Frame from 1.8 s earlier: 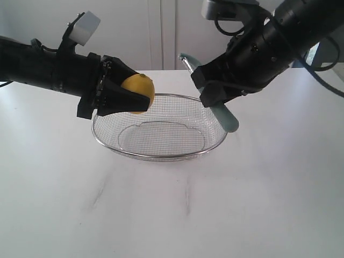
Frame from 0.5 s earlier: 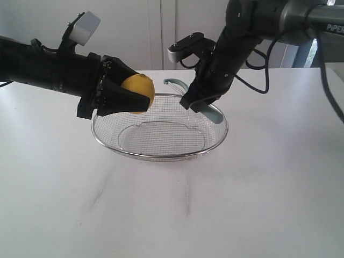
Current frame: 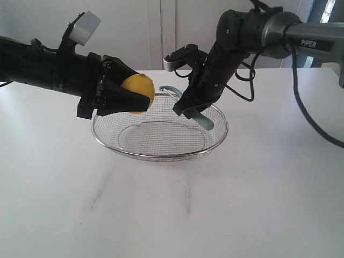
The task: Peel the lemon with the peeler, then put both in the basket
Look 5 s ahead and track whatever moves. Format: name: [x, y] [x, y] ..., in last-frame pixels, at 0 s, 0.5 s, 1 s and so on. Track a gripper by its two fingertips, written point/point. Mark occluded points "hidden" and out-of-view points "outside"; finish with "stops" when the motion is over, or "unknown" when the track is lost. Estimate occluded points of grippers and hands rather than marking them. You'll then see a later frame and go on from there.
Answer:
teal peeler: [188, 108] [181, 120] [182, 125] stops
robot's right gripper: [186, 116]/[193, 111] [178, 129]/[185, 123] [178, 133]/[184, 128] [183, 135]/[189, 130] [183, 133]/[190, 127] [180, 128]/[192, 120] [183, 122]/[195, 116] [191, 117]/[191, 116] [195, 110]/[195, 110] [253, 98]/[253, 98] [278, 97]/[279, 97]

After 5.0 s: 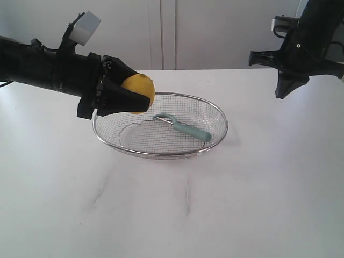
yellow lemon: [138, 94] [138, 94] [138, 94] [137, 97] [129, 109] [110, 103] [113, 111] [123, 112] [126, 121] stops
robot's left gripper: [154, 89]/[151, 106] [154, 89]/[151, 106] [154, 89]/[151, 106] [151, 95]/[153, 101] [139, 112]/[155, 117] [98, 93]/[123, 106] [111, 109]/[135, 119] [122, 111]/[144, 117] [126, 120]/[147, 126] stops

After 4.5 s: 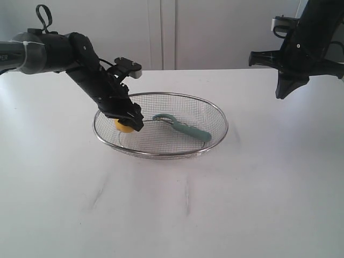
yellow lemon: [125, 121] [128, 122] [130, 123] stops
robot's left gripper: [127, 119]/[146, 128] [127, 117]/[146, 127] [127, 117]/[147, 127] [125, 105]/[145, 114] [127, 111]/[136, 114] [126, 105]/[128, 105] [107, 103]/[109, 103] [73, 103]/[75, 103] [23, 83]/[25, 83] [13, 75]/[15, 75] outside

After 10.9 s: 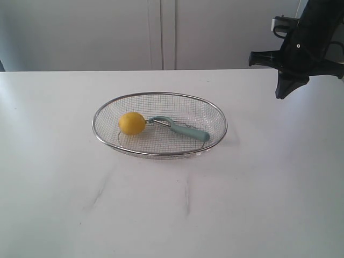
robot's right gripper: [279, 97]/[279, 97] [279, 97]/[279, 97] [279, 97]/[279, 97] [279, 97]/[279, 97] [294, 56]/[294, 56] [301, 44]/[301, 44] [321, 20]/[321, 20] outside outside outside outside

